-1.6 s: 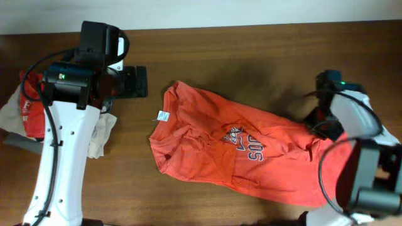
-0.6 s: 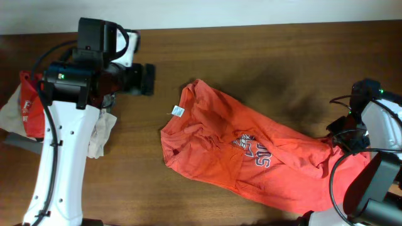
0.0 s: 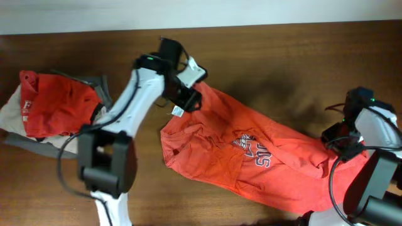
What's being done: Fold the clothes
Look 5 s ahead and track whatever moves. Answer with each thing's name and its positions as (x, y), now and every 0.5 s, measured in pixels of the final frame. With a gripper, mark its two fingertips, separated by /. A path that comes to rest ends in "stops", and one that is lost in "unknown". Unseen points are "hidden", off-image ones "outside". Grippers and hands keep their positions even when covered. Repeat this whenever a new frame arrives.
red-orange printed T-shirt: (256, 154) (256, 154) (256, 154) (256, 154) (256, 154) (256, 154) (253, 153) (252, 151) (250, 149) (242, 144) (235, 139)
robot's left gripper: (187, 98)/(200, 107) (175, 107)/(179, 109) (149, 103)/(154, 104) (162, 99)/(170, 101) (196, 106)/(202, 111) (186, 104)/(188, 106) (177, 99)/(182, 101) (201, 105)/(204, 108) (193, 101)/(193, 101) (173, 96)/(173, 96) (172, 97)/(172, 97)
robot's right gripper: (328, 149)/(339, 161) (343, 166)/(343, 166) (350, 179)/(352, 182) (344, 167)/(353, 182) (321, 140)/(327, 148) (304, 121)/(308, 126) (297, 112)/(301, 117) (296, 112)/(301, 118) (300, 117)/(305, 123) (302, 119)/(310, 125) (316, 130)/(327, 137)

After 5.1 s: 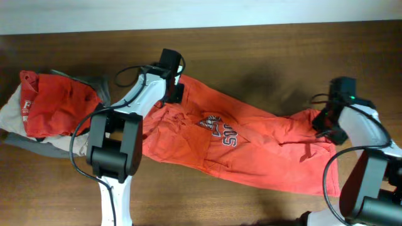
red-orange printed T-shirt: (233, 137) (231, 136) (230, 135) (230, 133) (228, 131) stops
robot's left gripper: (170, 98)/(170, 98) (166, 98)/(166, 98) (166, 98)/(166, 98) (165, 98)/(165, 98) (159, 98)/(159, 98) (160, 98)/(160, 98) (160, 98)/(160, 98) (160, 98)/(160, 98) (158, 98)/(161, 98) (140, 83)/(153, 84) (127, 87)/(144, 88)
robot's right gripper: (323, 131)/(333, 138) (307, 116)/(320, 124) (315, 124)/(316, 124) (330, 116)/(332, 118) (328, 109)/(336, 115) (304, 100)/(318, 102) (314, 108)/(315, 108) (330, 113)/(330, 113) (341, 119)/(344, 122) (330, 91)/(337, 97) (329, 113)/(346, 130)

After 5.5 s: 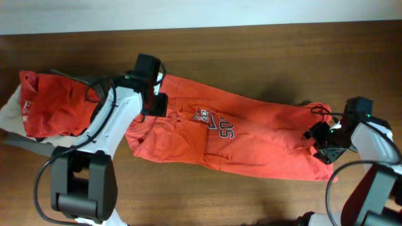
red-orange printed T-shirt: (227, 130) (227, 130) (230, 132) (234, 134) (234, 134) (233, 134) (233, 135) (232, 137) (232, 138) (232, 138) (229, 138)
robot's left gripper: (144, 109)/(162, 110) (146, 114)/(163, 115) (146, 114)/(163, 116) (145, 114)/(164, 116) (166, 105)/(186, 110) (168, 106)/(186, 109) (171, 108)/(171, 108) (156, 112)/(156, 112) (146, 113)/(158, 115) (155, 109)/(172, 111) (149, 129)/(150, 129)
robot's right gripper: (302, 139)/(313, 154) (307, 146)/(307, 146) (322, 135)/(322, 135) (334, 146)/(334, 146) (332, 141)/(332, 141) (332, 141)/(332, 141) (332, 140)/(332, 140) (331, 143)/(331, 143) (327, 144)/(333, 149) (322, 139)/(338, 155) (322, 138)/(338, 154)

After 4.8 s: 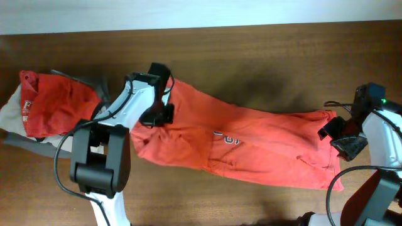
red-orange printed T-shirt: (232, 138) (225, 138) (225, 138) (228, 130) (232, 126) stops
robot's left gripper: (163, 126)/(163, 126) (141, 129)/(150, 129) (141, 129)/(150, 129) (140, 129)/(151, 129) (132, 122)/(154, 124) (111, 79)/(140, 79) (72, 88)/(119, 83) (73, 94)/(119, 89) stops
robot's right gripper: (322, 139)/(338, 155) (305, 128)/(319, 139) (289, 134)/(290, 134) (296, 111)/(296, 111) (308, 97)/(309, 97) (324, 81)/(332, 85) (325, 99)/(361, 109) (324, 103)/(361, 114) (318, 103)/(353, 114) (312, 104)/(345, 116) (315, 110)/(349, 121)

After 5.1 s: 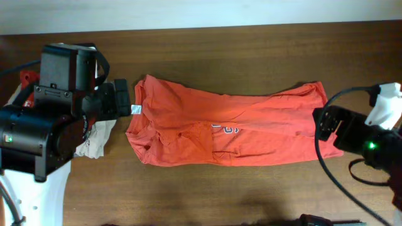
robot's left gripper: (73, 94)/(119, 89) (73, 94)/(119, 89) (73, 94)/(119, 89) (73, 94)/(119, 89) (73, 94)/(119, 89) (73, 94)/(119, 89) (73, 94)/(119, 89) (73, 95)/(119, 90) (73, 92)/(120, 86) (83, 74)/(129, 68) (147, 75)/(147, 75)
robot's right gripper: (315, 112)/(350, 122) (317, 122)/(353, 130) (316, 122)/(352, 131) (316, 123)/(352, 132) (316, 123)/(352, 132) (315, 125)/(351, 134) (317, 122)/(352, 133) (351, 103)/(377, 128) (350, 99)/(369, 119) (323, 72)/(323, 72) (310, 84)/(310, 84)

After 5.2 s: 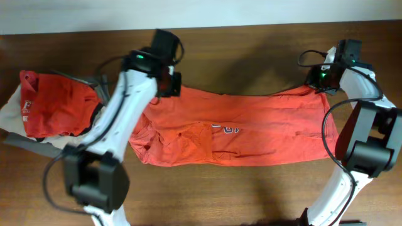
red-orange printed T-shirt: (232, 126) (233, 126) (246, 125) stops
robot's left gripper: (166, 89)/(166, 89) (172, 111)/(172, 111) (168, 110)/(168, 110) (155, 116)/(155, 116) (154, 116)/(154, 116) (154, 116)/(154, 116) (154, 115)/(154, 115) (154, 115)/(154, 115) (154, 115)/(154, 115) (152, 111)/(152, 111) (119, 71)/(142, 69)
robot's right gripper: (308, 83)/(308, 83) (309, 88)/(309, 88) (327, 92)/(327, 92) (353, 90)/(353, 90) (324, 80)/(338, 85) (320, 82)/(334, 83) (326, 85)/(329, 86) (333, 91)/(333, 91) (355, 95)/(355, 95) (351, 80)/(358, 87) (364, 50)/(378, 59)

